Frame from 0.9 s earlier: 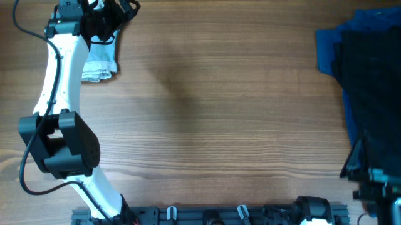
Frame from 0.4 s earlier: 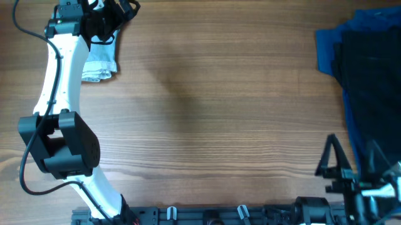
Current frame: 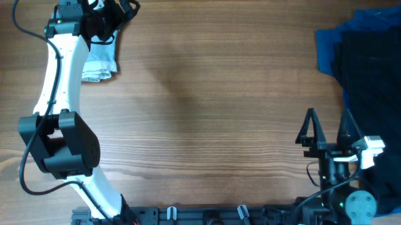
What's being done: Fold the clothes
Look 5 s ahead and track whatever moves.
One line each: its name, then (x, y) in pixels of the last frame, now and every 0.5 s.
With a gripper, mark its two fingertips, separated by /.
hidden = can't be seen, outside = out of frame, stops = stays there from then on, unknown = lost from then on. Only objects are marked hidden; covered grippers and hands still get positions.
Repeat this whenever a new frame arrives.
robot's left gripper: (119, 23)/(139, 6) (119, 23)/(139, 6) (119, 23)/(139, 6) (119, 23)/(139, 6) (119, 23)/(139, 6) (122, 11)/outside (115, 48)/(149, 48) (112, 95)/(140, 91) (108, 108)/(135, 105) (101, 113)/(127, 108) (101, 118)/(128, 112)
robot's right gripper: (311, 109)/(344, 109) (299, 109)/(329, 109) (291, 113)/(320, 115) stops

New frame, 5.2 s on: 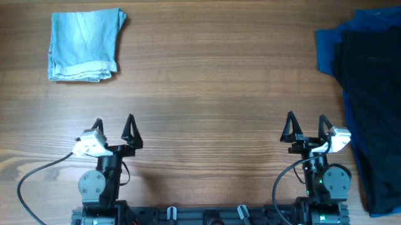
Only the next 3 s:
robot's right gripper: (291, 113)/(320, 115) (291, 113)/(320, 115) (293, 112)/(322, 116) (296, 114)/(332, 116) stops

